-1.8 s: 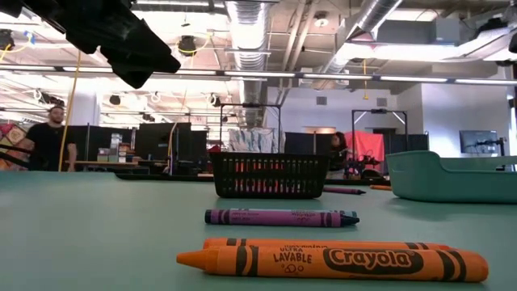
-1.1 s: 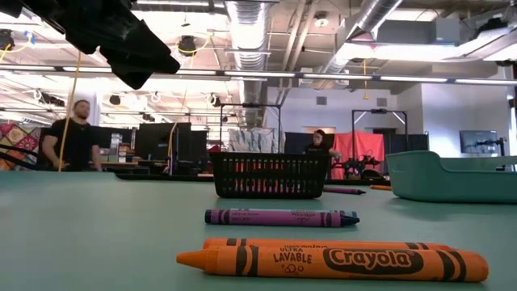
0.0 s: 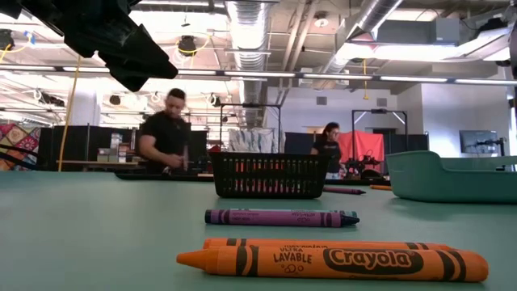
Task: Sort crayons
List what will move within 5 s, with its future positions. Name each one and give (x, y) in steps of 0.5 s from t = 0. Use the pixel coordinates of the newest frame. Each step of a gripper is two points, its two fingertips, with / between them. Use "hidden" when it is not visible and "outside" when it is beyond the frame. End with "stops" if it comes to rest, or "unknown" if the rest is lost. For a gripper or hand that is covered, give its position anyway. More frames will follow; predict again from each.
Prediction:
blue crayon: hidden hidden hidden hidden (462, 133) (462, 120) (467, 162) (470, 164) hidden hidden hidden
robot's left gripper: (173, 72)/(165, 63) (172, 73)/(165, 64) (173, 73)/(166, 64) outside outside outside outside outside outside (145, 18)/(138, 0) outside
robot's right gripper: outside outside outside outside (452, 106)/(452, 106) (464, 117)/(464, 117) (448, 156)/(448, 156) (447, 159)/(441, 156) (461, 134)/(449, 129) (404, 40)/(394, 46) outside

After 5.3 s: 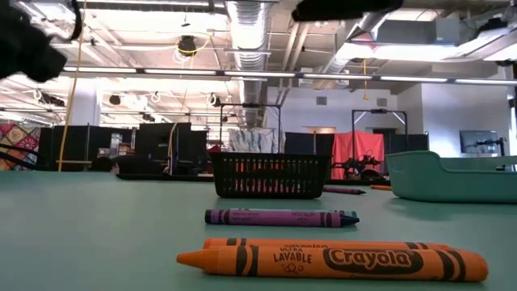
purple crayon: hidden hidden (3, 186) (78, 159) (230, 124) (265, 147) (265, 186) stops
robot's left gripper: outside outside outside (78, 136)/(78, 136) (242, 122)/(243, 121) (277, 140)/(278, 140) (254, 116)/(255, 113) (191, 58)/(187, 57) (169, 34)/(153, 25) (146, 43)/(127, 29) (124, 32)/(99, 12)
robot's right gripper: (301, 10)/(295, 15) (290, 48)/(286, 47) (284, 66)/(282, 63) (305, 55)/(299, 54) (356, 58)/(353, 56) (387, 71)/(386, 69) (388, 73)/(386, 71) (399, 74)/(396, 75) outside/(390, 6) outside outside

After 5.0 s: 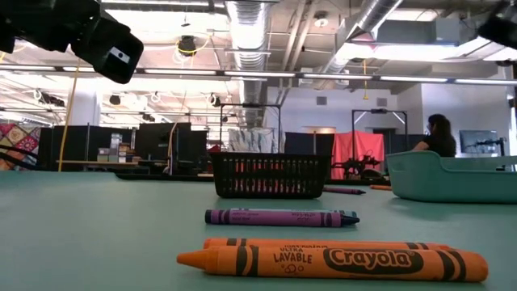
orange crayon: (334, 263) (334, 263) (334, 263) (334, 263) (325, 281) (285, 267) (273, 203) (285, 113) (246, 51) (210, 16) (203, 18)
orange crayon: (333, 253) (333, 253) (333, 253) (333, 253) (320, 252) (286, 240) (273, 236) (277, 237) stops
robot's left gripper: (124, 32)/(99, 12) (125, 39)/(101, 21) (125, 49)/(102, 32) (125, 57)/(103, 40) (124, 62)/(102, 46) (126, 65)/(104, 49) (125, 67)/(104, 52) (123, 72)/(102, 57) (164, 42)/(156, 16) (185, 61)/(183, 31) (211, 34)/outside
robot's right gripper: outside outside (515, 163)/(411, 169) outside/(395, 177) outside/(403, 258) (428, 273)/(376, 248) (378, 260)/(360, 250) (387, 208)/(385, 207) (325, 31)/(325, 31) (261, 31)/(261, 31) (258, 31)/(258, 31)

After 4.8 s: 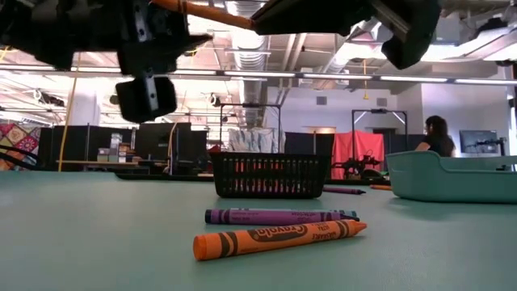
orange crayon: (202, 12) (204, 26) (209, 35) (220, 52) (247, 102) (245, 137) (247, 157) (249, 163) stops
robot's left gripper: (206, 36)/(202, 2) (213, 37)/(211, 2) (214, 41)/(213, 29) (224, 60)/(224, 55) (268, 99)/(269, 98) (253, 140)/(255, 139) (249, 154)/(253, 152) (244, 138)/(256, 132) (236, 79)/(246, 70) (246, 5)/outside (278, 137)/(279, 139)
robot's right gripper: (258, 31)/(258, 31) (256, 34)/(256, 34) (254, 41)/(254, 41) (269, 42)/(265, 32) (423, 56)/(408, 58) (402, 96)/(399, 92) (374, 94)/(373, 90) (364, 91)/(364, 87) (360, 85)/(361, 82) (352, 69)/(354, 69) (357, 66)/(358, 66)

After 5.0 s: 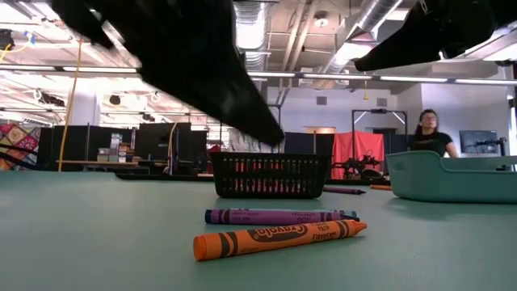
blue crayon: (286, 215) (286, 215) (285, 215) (278, 213) (279, 213) (267, 152) (269, 100) (328, 83) (405, 108) (443, 128) hidden
robot's left gripper: (278, 137)/(279, 139) (256, 178)/(251, 188) (252, 203)/(247, 219) (248, 214)/(242, 231) (238, 228)/(238, 229) (261, 101)/(261, 102) (260, 108)/(260, 109) (327, 82)/(327, 81) (408, 115)/(409, 114) (431, 136)/(433, 136) (409, 141)/(418, 137)
robot's right gripper: (357, 66)/(358, 66) (358, 68)/(359, 68) (358, 69)/(359, 68) (358, 69)/(359, 69) (358, 69)/(359, 69) (359, 65)/(360, 65) (360, 63)/(360, 63) outside outside outside outside

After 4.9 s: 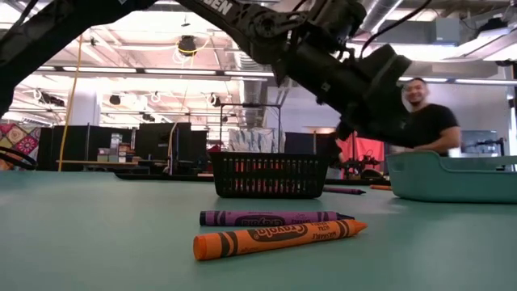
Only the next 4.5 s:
purple crayon: (342, 191) (342, 191) (342, 191) (342, 191) (342, 191) (342, 191) (342, 191) (342, 191) (342, 191) (354, 184)
robot's left gripper: (420, 144)/(428, 140) (311, 112)/(313, 112) (226, 82)/(224, 79) (26, 90)/(7, 82) outside (10, 126)/outside (73, 102)/(58, 100) (79, 70)/(61, 66) (72, 68)/(53, 64) (72, 68)/(53, 64)
robot's right gripper: outside outside outside outside outside/(369, 2) (348, 42)/(349, 45) (310, 95)/(314, 98) (330, 166)/(334, 167) (337, 195)/(344, 194) (348, 185)/(348, 185)

